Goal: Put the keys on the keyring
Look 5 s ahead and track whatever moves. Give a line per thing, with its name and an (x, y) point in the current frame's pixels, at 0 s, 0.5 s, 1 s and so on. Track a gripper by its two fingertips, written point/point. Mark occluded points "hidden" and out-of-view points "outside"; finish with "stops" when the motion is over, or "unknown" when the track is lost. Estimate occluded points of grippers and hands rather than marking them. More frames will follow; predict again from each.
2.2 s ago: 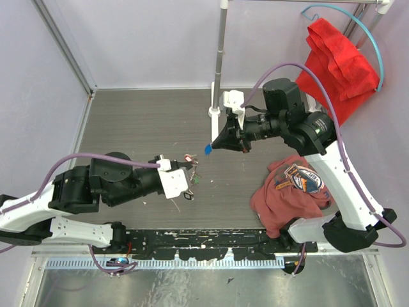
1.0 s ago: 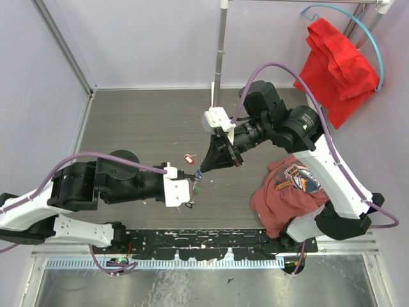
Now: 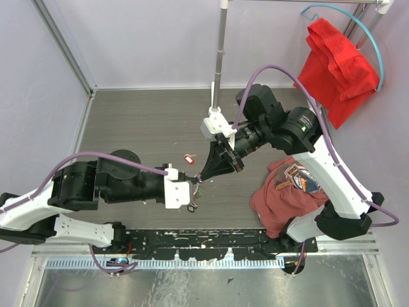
key with blue tag: (199, 178) (205, 178) (213, 178) (223, 181) (221, 185) stops
metal keyring with keys: (195, 191) (194, 187) (192, 182) (191, 178) (191, 178) (192, 177) (195, 178) (196, 179) (195, 173) (195, 165) (199, 161)
robot's left gripper: (197, 180)/(197, 180) (198, 180)/(198, 180) (193, 172)/(193, 172) (190, 169)/(190, 169) (190, 168)/(190, 168) (194, 169)/(194, 169) (198, 171)/(198, 171) (198, 171)/(198, 171) (192, 159)/(196, 171) (193, 144)/(200, 159) (197, 146)/(200, 152)
robot's right gripper: (201, 178)/(201, 178) (200, 175)/(200, 175) (227, 150)/(227, 150) (228, 183)/(228, 183) (224, 179)/(230, 176) (215, 157)/(217, 147) (200, 172)/(201, 164) (200, 169)/(200, 169) (200, 159)/(200, 159) (199, 151)/(199, 151) (201, 149)/(201, 149)

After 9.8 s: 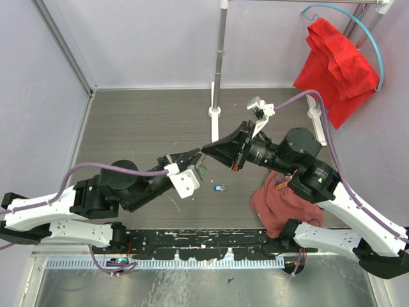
robot's left gripper: (200, 151)/(201, 152) (201, 151)/(201, 152) (198, 149)/(200, 152) (198, 149)/(200, 152) (199, 149)/(201, 153) (201, 151)/(201, 151) (199, 151)/(199, 151) (197, 154)/(197, 154) (198, 158)/(198, 158) stops
robot's right gripper: (203, 148)/(203, 148) (203, 148)/(203, 148) (203, 148)/(203, 148) (203, 147)/(203, 147) (203, 147)/(203, 147) (203, 148)/(203, 148) (207, 147)/(210, 142) (225, 141)/(232, 139) (228, 185)/(234, 183) (223, 189)/(228, 188) (225, 189)/(228, 188)

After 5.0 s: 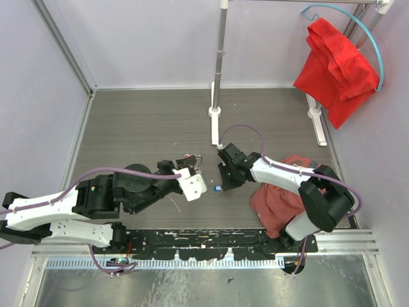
key with blue tag: (220, 187) (220, 187) (219, 187) (219, 171) (218, 157) (228, 147) (213, 149) (210, 166) (208, 172) (211, 174) (211, 179)
metal keyring with keys: (198, 164) (198, 164) (197, 164) (198, 165) (199, 168) (200, 171) (199, 173) (199, 179) (202, 182) (206, 186) (206, 190)
robot's left gripper: (196, 158)/(196, 158) (195, 158)/(195, 158) (195, 158)/(195, 158) (196, 159)/(196, 159) (197, 162)/(197, 162) (198, 164)/(198, 164) (196, 167)/(196, 167) (197, 173)/(197, 173) (201, 176)/(201, 176) (204, 180)/(204, 180) (205, 184)/(205, 184)
robot's right gripper: (225, 189)/(228, 188) (224, 188)/(226, 188) (224, 186)/(224, 186) (217, 168)/(217, 168) (221, 151)/(221, 151) (229, 140)/(229, 140) (215, 146)/(215, 146) (210, 161)/(210, 161) (208, 165)/(208, 165) (208, 168)/(208, 168) (209, 174)/(209, 174)

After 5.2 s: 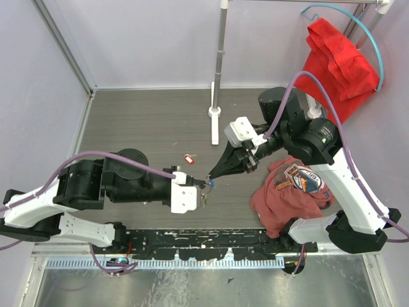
key with blue tag: (211, 182) (212, 186) (213, 190) (215, 183) (220, 163) (221, 158) (213, 162) (208, 165) (205, 161) (202, 154) (202, 153)
metal keyring with keys: (206, 191) (207, 193) (207, 196) (205, 191) (199, 174) (199, 162) (199, 156) (200, 150) (201, 148) stops
robot's left gripper: (205, 184)/(205, 184) (208, 186)/(208, 186) (208, 189)/(208, 189) (207, 190)/(207, 190) (196, 165)/(196, 165) (195, 156)/(195, 156) (192, 149)/(192, 149) (194, 146)/(194, 146) (197, 145)/(197, 145) stops
robot's right gripper: (209, 176)/(209, 176) (210, 181)/(210, 181) (210, 185)/(210, 185) (210, 182)/(210, 182) (225, 150)/(225, 150) (221, 152)/(221, 152) (215, 156)/(215, 156) (210, 159)/(210, 159) (204, 152)/(204, 152) (203, 147)/(203, 147) (204, 146)/(204, 146)

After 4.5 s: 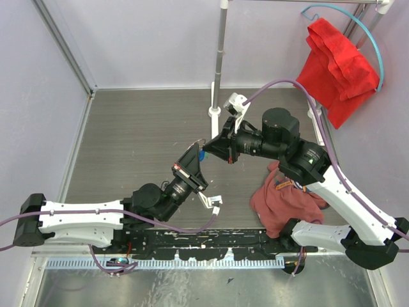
key with blue tag: (202, 153) (202, 153) (202, 153) (201, 152) (201, 152) (201, 152) (201, 152) (202, 150) (208, 148) (219, 150) (219, 165)
metal keyring with keys: (201, 147) (200, 146) (199, 145) (198, 145) (197, 144) (197, 144) (196, 144) (197, 145) (198, 146) (198, 147) (187, 145)
robot's left gripper: (198, 144)/(198, 144) (198, 143)/(198, 143) (197, 142)/(197, 142) (196, 141)/(196, 141) (196, 141)/(196, 141) (196, 141)/(196, 141) (195, 141)/(195, 141) (195, 141)/(195, 141) (197, 141)/(197, 141) (198, 142)/(198, 142) (182, 140)/(182, 140)
robot's right gripper: (203, 147)/(203, 147) (204, 146)/(204, 146) (203, 145)/(203, 145) (203, 144)/(203, 144) (203, 143)/(203, 143) (201, 143)/(201, 143) (200, 143)/(200, 143) (201, 141)/(201, 141) (204, 140)/(204, 140) (224, 137)/(224, 137) (222, 167)/(222, 167)

